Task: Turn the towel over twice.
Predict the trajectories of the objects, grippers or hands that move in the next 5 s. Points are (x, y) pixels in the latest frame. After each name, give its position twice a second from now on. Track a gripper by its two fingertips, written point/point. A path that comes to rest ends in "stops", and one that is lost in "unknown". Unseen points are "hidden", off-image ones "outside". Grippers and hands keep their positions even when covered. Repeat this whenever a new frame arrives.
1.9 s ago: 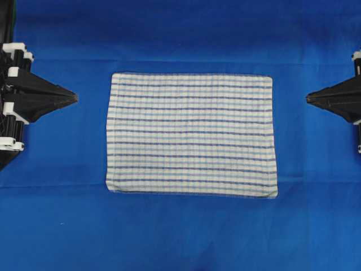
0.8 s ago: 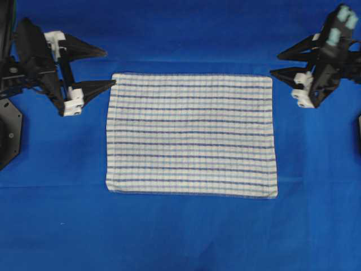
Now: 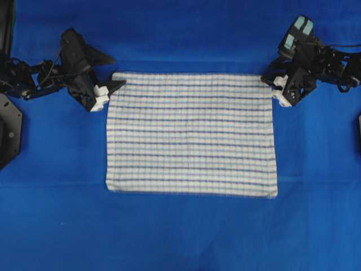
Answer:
blue-striped white towel: (191, 135) (191, 133) (192, 110) (193, 75) (193, 41) (194, 62) (193, 98) (190, 118) (189, 122) stops
robot's left gripper: (115, 59)/(127, 83) (121, 75)/(122, 77) (114, 50)/(115, 52) outside outside (118, 68)/(119, 72) (124, 150)/(123, 153) (117, 176)/(116, 180) (117, 176)/(117, 181) (121, 152)/(113, 190) (94, 107)/(88, 149)
robot's right gripper: (261, 86)/(275, 65) (265, 79)/(270, 71) (272, 51)/(278, 43) outside outside (289, 78)/(295, 69) (274, 153)/(277, 144) (267, 179)/(269, 169) (266, 181)/(268, 171) (266, 181)/(267, 147) (300, 123)/(301, 83)

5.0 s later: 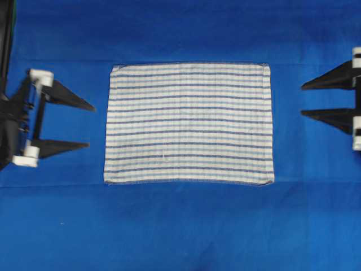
blue-striped white towel: (189, 123) (189, 123) (189, 123) (189, 123) (189, 123) (189, 112) (189, 91) (191, 48) (192, 8) (196, 44) (191, 90)
robot's left gripper: (92, 105)/(86, 147) (78, 88)/(74, 131) (104, 57)/(113, 92) (111, 46)/(124, 75) (116, 57)/(125, 74) (123, 65)/(125, 68) (117, 28)/(118, 31) outside outside (118, 46)/(119, 50) (119, 139)/(118, 142)
robot's right gripper: (301, 122)/(303, 82) (303, 116)/(305, 78) (278, 78)/(292, 48) (262, 73)/(278, 49) (260, 73)/(272, 55) (263, 69)/(268, 61) (269, 33)/(276, 25) outside outside (283, 61)/(290, 51) (280, 145)/(285, 136)

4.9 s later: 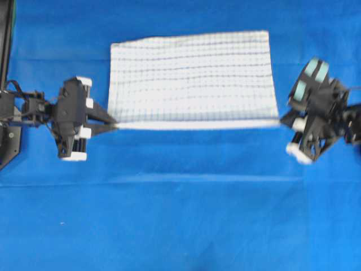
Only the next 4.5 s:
blue-striped white towel: (192, 82) (188, 115) (187, 116) (188, 120) stops
robot's left gripper: (120, 124)/(119, 128) (115, 164)/(115, 168) (116, 165)/(115, 169) (117, 154)/(109, 184) (102, 134)/(93, 169) (69, 77)/(67, 116) (65, 67)/(66, 106) (43, 69)/(45, 106) (47, 77)/(49, 111) (47, 77)/(49, 111)
robot's right gripper: (281, 128)/(287, 119) (275, 170)/(280, 161) (273, 172)/(277, 163) (259, 183)/(272, 154) (270, 149)/(279, 111) (317, 104)/(328, 61) (317, 98)/(330, 56) (331, 94)/(343, 58) (329, 98)/(340, 65) (329, 98)/(340, 66)

